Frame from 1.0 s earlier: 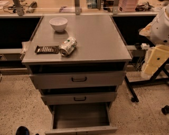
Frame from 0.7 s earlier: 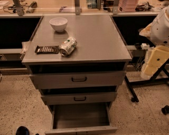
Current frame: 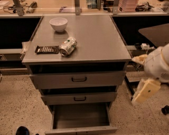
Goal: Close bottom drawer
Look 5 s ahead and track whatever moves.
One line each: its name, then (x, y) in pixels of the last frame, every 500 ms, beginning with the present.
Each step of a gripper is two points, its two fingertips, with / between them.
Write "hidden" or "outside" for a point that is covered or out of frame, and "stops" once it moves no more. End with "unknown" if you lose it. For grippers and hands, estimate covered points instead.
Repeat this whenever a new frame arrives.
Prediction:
white robot gripper with yellow fingers: (132, 60)/(133, 104) (130, 66)/(133, 109) (121, 76)/(123, 117) (111, 89)/(112, 127) (108, 98)/(110, 132) (106, 105)/(108, 134) (105, 109)/(108, 134) (104, 114)/(108, 134) (101, 116)/(105, 134) (98, 124)/(103, 134) (98, 131)/(101, 134)

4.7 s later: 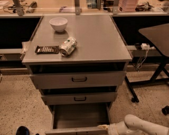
grey drawer with black handle: (81, 119) (81, 119) (81, 119) (81, 119) (81, 119) (81, 119) (81, 118) (81, 114) (81, 112) stops
white robot gripper with yellow fingers: (97, 127)/(102, 134) (98, 133)/(101, 134) (97, 134)/(100, 134) (96, 134)/(98, 134) (94, 134)/(96, 134) (93, 133)/(95, 134) (93, 132)/(94, 134) (96, 125)/(93, 134) (95, 123)/(92, 134) (92, 122)/(90, 133) (91, 122)/(90, 127)

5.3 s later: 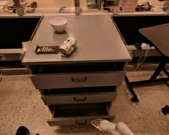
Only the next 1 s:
grey drawer with black handle: (81, 110) (80, 108) (80, 104)
white robot gripper with yellow fingers: (91, 121)/(91, 122) (92, 116)/(90, 125) (96, 111)/(90, 130)

